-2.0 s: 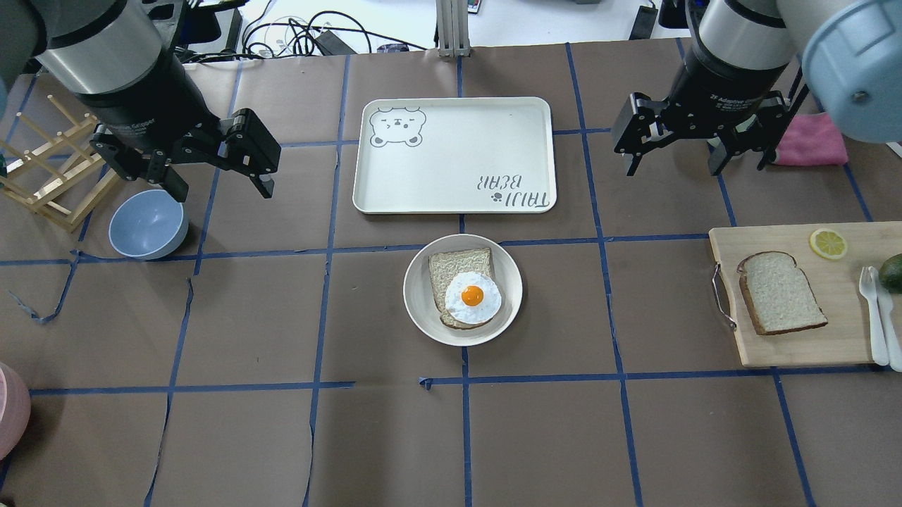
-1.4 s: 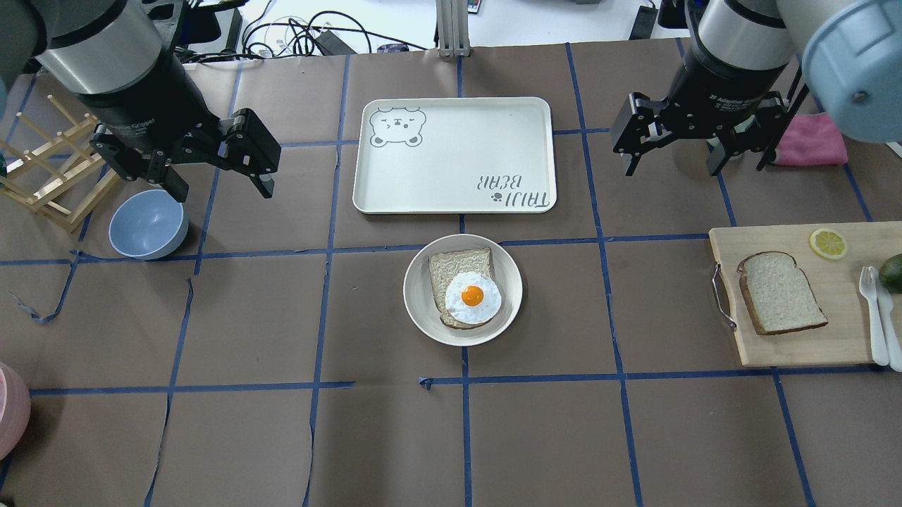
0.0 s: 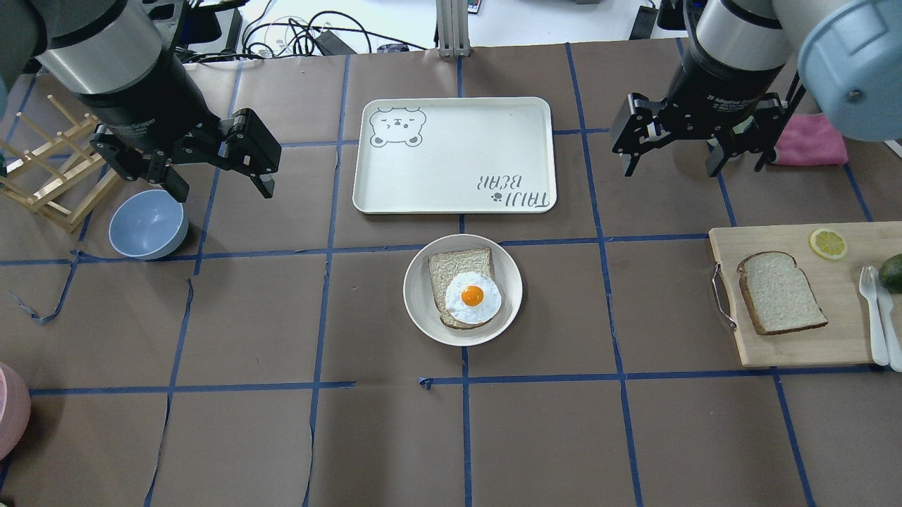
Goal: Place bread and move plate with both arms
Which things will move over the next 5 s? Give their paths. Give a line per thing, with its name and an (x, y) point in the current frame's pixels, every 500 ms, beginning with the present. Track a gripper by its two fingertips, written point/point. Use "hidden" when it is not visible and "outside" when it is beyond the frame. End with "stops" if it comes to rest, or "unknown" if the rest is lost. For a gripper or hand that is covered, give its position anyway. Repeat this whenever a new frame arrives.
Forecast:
robot's right gripper: (630, 170)/(707, 170) (629, 170)/(706, 172) (640, 171)/(714, 172) (701, 171)/(772, 177) (719, 212)/(771, 218) (729, 239)/(774, 247) (728, 251)/(771, 259) (729, 257)/(770, 265) (731, 261)/(764, 267) (734, 263)/(759, 267) (744, 263)/(745, 264)

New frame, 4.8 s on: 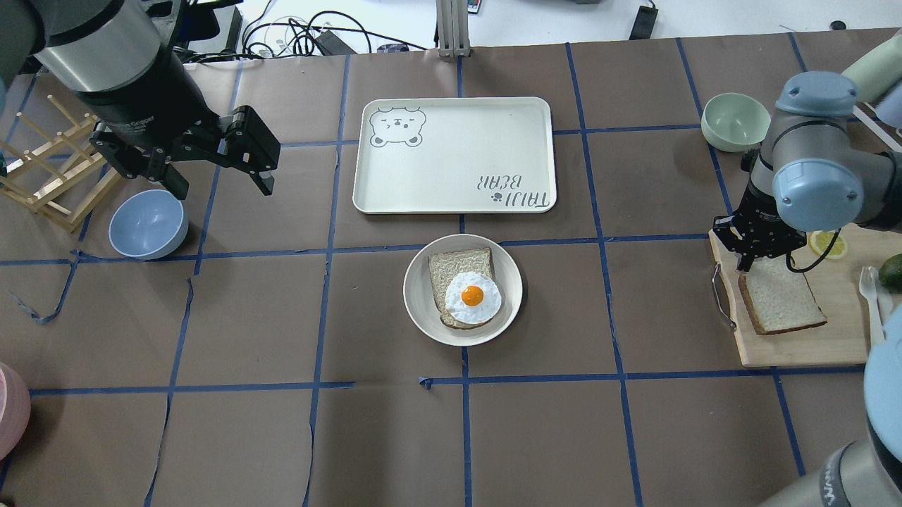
plain bread slice: (781, 293) (780, 290) (773, 282) (706, 263) (624, 257) (516, 273) (480, 280) (479, 281) (477, 281) stops
robot's right gripper: (741, 264)/(749, 266) (746, 262)/(748, 262) (753, 248)/(754, 249) (725, 216)/(727, 216) (605, 212)/(607, 213) (492, 226)/(493, 226) (482, 244)/(484, 245) (483, 248)/(484, 249) (479, 237)/(480, 238) (465, 235)/(472, 241) (473, 214)/(502, 235)

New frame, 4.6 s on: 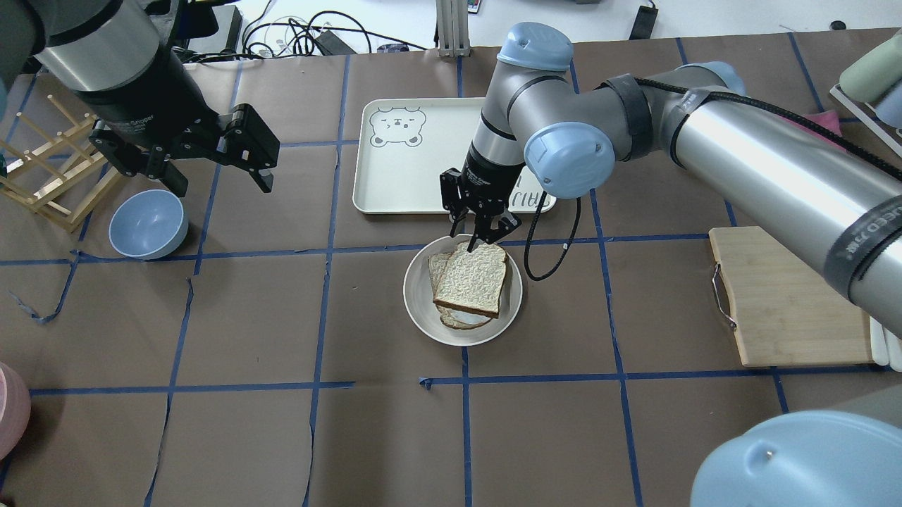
robot's left gripper: (189, 191)/(267, 186) (189, 191)/(267, 186) (189, 192)/(267, 187) (194, 195)/(271, 189) (234, 208)/(304, 200) (306, 238)/(364, 229) (352, 264)/(404, 257) (361, 278)/(411, 271) (371, 304)/(421, 297) (381, 311)/(423, 305) (409, 310)/(413, 309)
robot's right gripper: (460, 235)/(473, 246) (486, 202)/(521, 225) (550, 185)/(610, 201) (598, 178)/(666, 176) (607, 171)/(677, 167) (621, 160)/(692, 155) (624, 160)/(696, 156) stops

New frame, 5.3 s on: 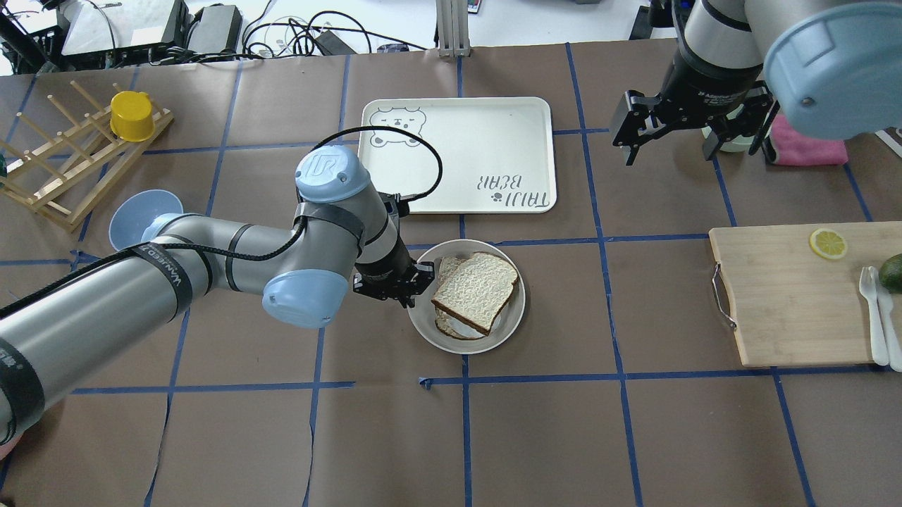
plain bread slice: (475, 292) (477, 258) (477, 212) (475, 158) (467, 139) (462, 143) stops
round white plate: (465, 296) (466, 265) (467, 220) (467, 166) (458, 146) (456, 150) stops
bread slice with fried egg: (465, 297) (467, 267) (467, 223) (467, 171) (458, 150) (456, 153) stops
robot's left gripper: (409, 303)/(412, 303) (413, 278)/(415, 278) (411, 235)/(413, 235) (413, 182)/(414, 181) (408, 157)/(410, 156) (404, 168)/(406, 167) (398, 172)/(411, 165) (370, 170)/(411, 147) (316, 171)/(373, 147) (228, 186)/(302, 176) (204, 196)/(281, 192)

